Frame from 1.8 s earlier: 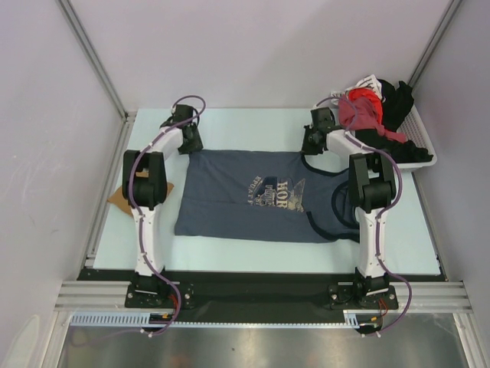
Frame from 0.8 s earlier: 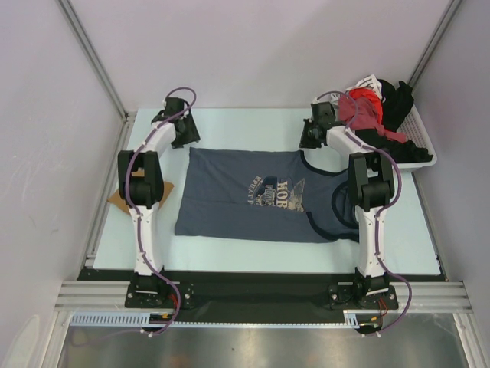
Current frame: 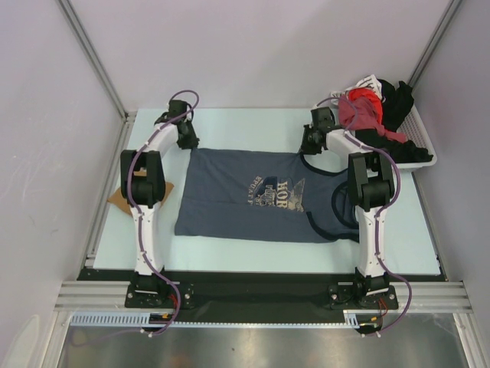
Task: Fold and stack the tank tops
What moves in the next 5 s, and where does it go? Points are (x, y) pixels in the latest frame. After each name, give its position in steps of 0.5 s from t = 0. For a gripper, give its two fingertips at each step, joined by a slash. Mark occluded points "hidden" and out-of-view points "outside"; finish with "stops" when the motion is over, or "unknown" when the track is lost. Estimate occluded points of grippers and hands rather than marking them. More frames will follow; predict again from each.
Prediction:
blue-grey tank top with dark trim: (266, 197) (266, 196) (266, 195) (267, 200) (268, 203) (270, 205) (271, 207) stops
robot's left gripper: (193, 147)/(197, 146) (195, 148)/(195, 148) (192, 149)/(192, 149) (190, 158)/(190, 158) (187, 171)/(187, 171) (184, 180)/(184, 180) (184, 190)/(184, 190) (181, 191)/(181, 191) (179, 193)/(179, 193) (165, 203)/(184, 191) (173, 184)/(192, 174)
robot's right gripper: (301, 152)/(302, 153) (303, 150)/(303, 150) (304, 154)/(304, 154) (306, 161)/(306, 161) (310, 175)/(310, 175) (311, 186)/(311, 186) (311, 196)/(311, 196) (311, 198)/(311, 198) (310, 201)/(311, 201) (308, 200)/(320, 202) (308, 179)/(322, 182)

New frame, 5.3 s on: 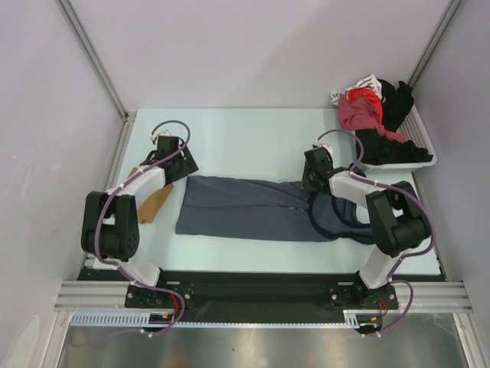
blue-grey tank top with dark trim: (271, 209) (271, 209) (271, 208) (270, 208) (269, 208) (262, 206) (258, 202) (259, 198) (269, 200) (268, 201) (264, 197)
robot's left gripper: (177, 177)/(194, 168) (183, 175)/(196, 169) (193, 181)/(198, 179) (190, 180)/(190, 180) (189, 181)/(189, 181) (181, 186)/(181, 186) (184, 196)/(184, 196) (214, 219)/(214, 219) (247, 257)/(247, 257) (229, 261)/(250, 255) (212, 245)/(234, 240)
robot's right gripper: (306, 185)/(312, 186) (320, 185)/(321, 185) (317, 185)/(327, 189) (326, 196)/(342, 205) (334, 226)/(344, 234) (337, 241)/(344, 248) (325, 195)/(333, 202) (303, 145)/(311, 152) (286, 128)/(294, 135) (288, 132)/(288, 132) (288, 118)/(298, 125)

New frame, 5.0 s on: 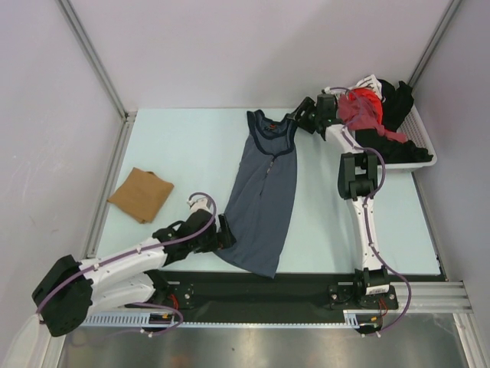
blue-grey tank top with dark trim: (263, 197) (263, 197) (263, 197) (263, 196) (269, 189) (274, 182) stops
robot's left gripper: (213, 245)/(235, 241) (230, 260)/(250, 258) (226, 268)/(237, 267) (217, 276)/(228, 275) (217, 270)/(229, 268) (213, 245)/(235, 243) (221, 232)/(241, 233) (234, 227)/(246, 228) (241, 237)/(244, 238) (221, 242)/(236, 246) (223, 244)/(242, 247)
robot's right gripper: (289, 118)/(299, 125) (292, 135)/(303, 142) (291, 166)/(297, 169) (296, 166)/(296, 166) (304, 150)/(306, 150) (304, 158)/(319, 162) (305, 215)/(318, 219) (301, 245)/(311, 248) (301, 249)/(309, 251) (304, 249)/(305, 250) (312, 251)/(312, 251)

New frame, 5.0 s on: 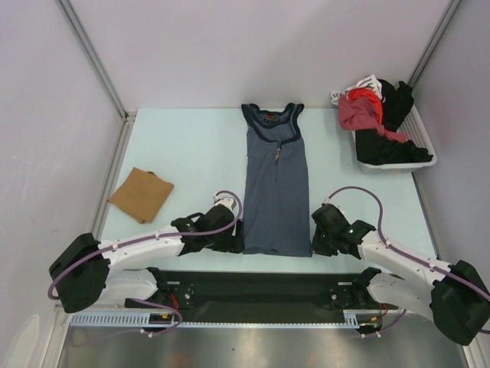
blue-grey tank top with dark trim: (276, 183) (276, 183) (274, 186) (273, 188) (273, 188) (273, 182) (273, 165) (273, 158) stops
robot's left gripper: (224, 244)/(244, 247) (239, 243)/(252, 243) (241, 246)/(241, 246) (234, 253)/(249, 253) (242, 259)/(244, 259) (240, 244)/(240, 244) (250, 195)/(250, 195) (247, 161)/(247, 161) (247, 150)/(247, 150) (228, 161)/(249, 157) (233, 192)/(251, 192)
robot's right gripper: (312, 251)/(312, 251) (313, 251)/(313, 251) (314, 247)/(314, 247) (313, 248)/(313, 248) (311, 252)/(311, 252) (308, 233)/(308, 233) (304, 181)/(304, 181) (306, 155)/(306, 155) (307, 143)/(307, 143) (303, 160)/(318, 166) (295, 191)/(306, 195)

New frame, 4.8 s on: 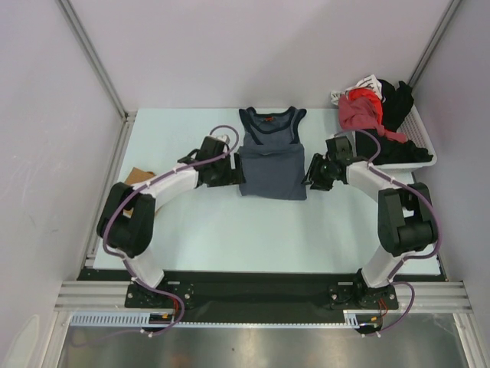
blue-grey tank top with dark trim: (273, 155) (273, 155) (273, 155) (273, 156) (274, 167) (273, 177) (272, 180) (271, 196) (273, 201) (273, 193) (273, 182)
robot's left gripper: (226, 184)/(245, 182) (232, 193)/(251, 194) (238, 193)/(251, 195) (247, 196)/(247, 196) (242, 211)/(242, 211) (240, 230)/(240, 230) (240, 229)/(240, 229) (235, 250)/(235, 250) (237, 248)/(237, 248) (246, 215)/(246, 215) (246, 174)/(246, 174)
robot's right gripper: (302, 184)/(310, 187) (295, 194)/(306, 197) (302, 197)/(305, 198) (304, 197)/(304, 197) (306, 211)/(306, 211) (309, 224)/(309, 224) (312, 225)/(312, 225) (309, 240)/(309, 240) (313, 239)/(313, 239) (313, 208)/(313, 208) (312, 163)/(312, 163)

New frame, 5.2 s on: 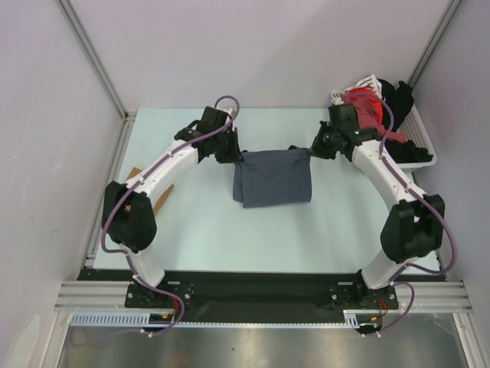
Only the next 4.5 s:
blue-grey tank top with dark trim: (273, 178) (271, 174) (271, 172) (270, 170) (271, 171) (268, 176) (263, 184) stops
robot's left gripper: (243, 161)/(243, 161) (240, 154)/(240, 154) (229, 150)/(247, 144) (231, 170)/(251, 166) (237, 178)/(248, 177) (242, 183)/(242, 183) (232, 200)/(236, 198) (218, 186)/(228, 183) (253, 159)/(255, 158) (249, 164)/(253, 163)
robot's right gripper: (309, 153)/(309, 153) (302, 141)/(302, 141) (298, 140)/(312, 149) (297, 158)/(314, 165) (296, 177)/(303, 179) (293, 181)/(294, 181) (285, 188)/(291, 191) (295, 172)/(297, 173) (272, 195)/(272, 195) (280, 203)/(280, 203)

